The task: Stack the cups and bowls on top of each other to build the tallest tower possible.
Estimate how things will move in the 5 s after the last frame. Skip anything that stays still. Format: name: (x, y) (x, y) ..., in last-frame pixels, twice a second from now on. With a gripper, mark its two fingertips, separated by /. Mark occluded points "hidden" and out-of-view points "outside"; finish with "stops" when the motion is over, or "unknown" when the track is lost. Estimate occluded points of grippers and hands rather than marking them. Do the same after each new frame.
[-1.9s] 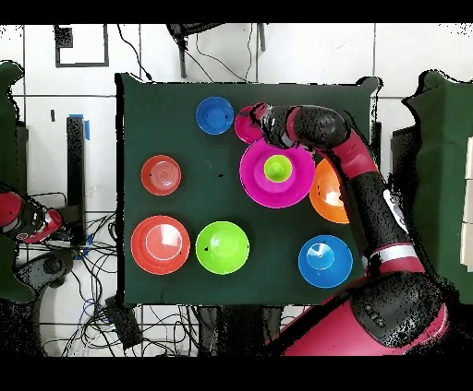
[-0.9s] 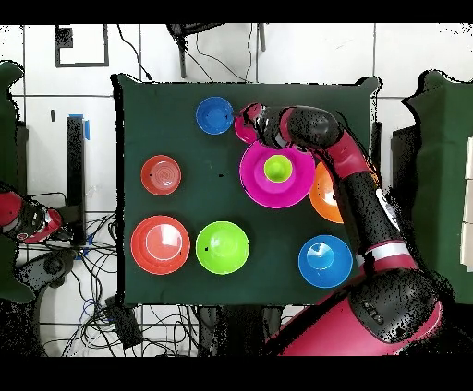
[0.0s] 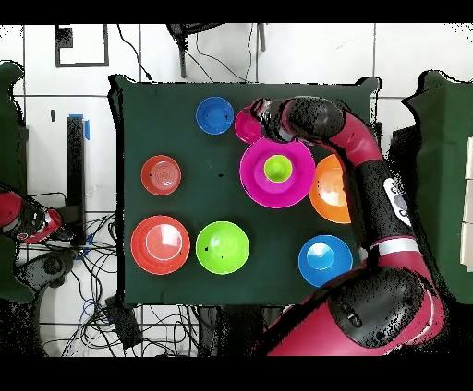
large magenta bowl: (277, 170) (277, 170) (277, 170) (277, 170) (277, 170) (277, 171) (275, 172) (274, 175) (273, 180) stops
small green cup: (278, 168) (278, 168) (278, 168) (278, 168) (278, 168) (278, 168) (276, 170) (275, 173) (273, 177) stops
gripper: (248, 111)/(258, 118) (266, 101)/(276, 109) (276, 104)/(286, 112) (276, 114)/(286, 121) (277, 115)/(288, 123) (275, 117)/(284, 125) (266, 116)/(275, 124) (261, 118)/(269, 126) (257, 126)/(267, 134) (260, 131)/(262, 132) (263, 132)/(263, 132)

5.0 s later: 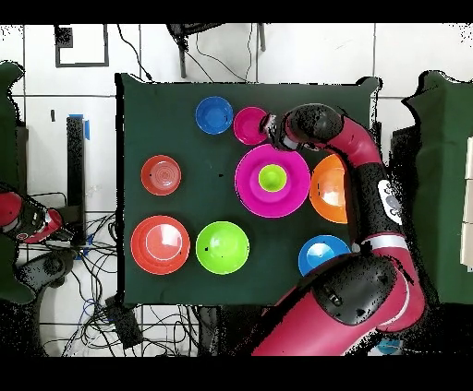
small pink bowl: (252, 125) (258, 124) (269, 118) (273, 114) (269, 126) (279, 136) (284, 142) (276, 151) (272, 158) (269, 163) (269, 168)
gripper: (263, 132)/(263, 132) (268, 131)/(268, 131) (283, 124)/(283, 124) (289, 117)/(289, 117) (284, 128)/(284, 128) (295, 142)/(295, 142) (300, 148)/(300, 148) (290, 157)/(290, 157) (284, 164)/(284, 164) (280, 169)/(280, 169) (279, 176)/(279, 176)

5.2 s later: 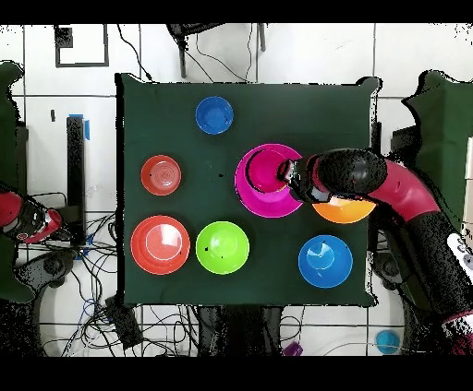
small pink bowl: (268, 170) (273, 168) (276, 166) (274, 168) (273, 169) (275, 169) (273, 168) (276, 170) stops
gripper: (280, 177)/(280, 177) (285, 174)/(285, 174) (288, 172)/(288, 172) (287, 175)/(287, 175) (286, 176)/(286, 176) (287, 177)/(287, 177) (286, 175)/(286, 175) (281, 174)/(288, 176) (279, 172)/(291, 177) stops

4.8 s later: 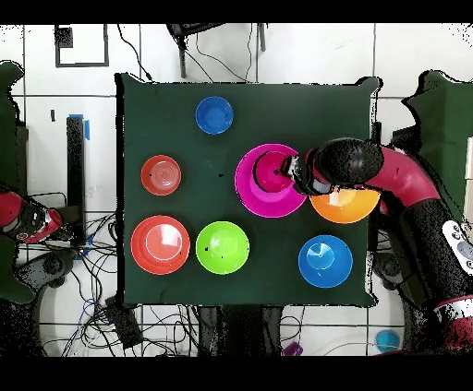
gripper: (279, 172)/(292, 176) (283, 166)/(297, 170) (283, 162)/(298, 167) (282, 156)/(297, 161) (279, 134)/(295, 139) (266, 114)/(282, 120) (265, 103)/(281, 110) (267, 101)/(282, 108) (265, 86)/(280, 94) stops

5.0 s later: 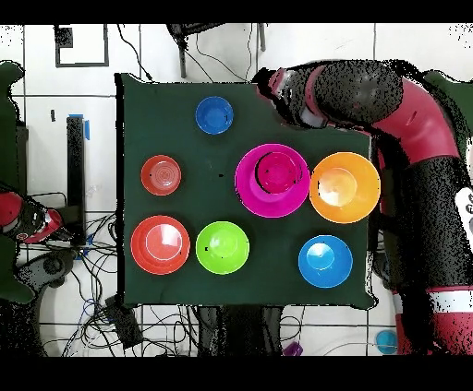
gripper: (265, 85)/(280, 94) (263, 76)/(278, 85) (258, 70)/(272, 80) (247, 56)/(260, 68) (229, 43)/(242, 55) (212, 32)/(226, 45) (215, 38)/(227, 50) (225, 38)/(237, 51) (223, 39)/(236, 51) (225, 34)/(238, 47) (224, 32)/(237, 45)

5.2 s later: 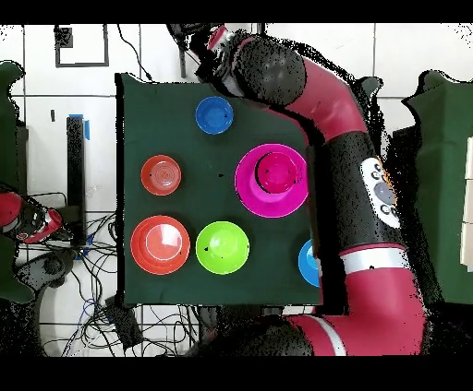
gripper: (214, 35)/(228, 48) (194, 52)/(209, 63) (210, 87)/(225, 96) (208, 100)/(223, 108) (199, 120)/(213, 128) (192, 146)/(205, 154) (188, 164)/(202, 172) (189, 165)/(202, 175) (201, 170)/(212, 182) (217, 173)/(226, 185) (219, 176)/(229, 188)

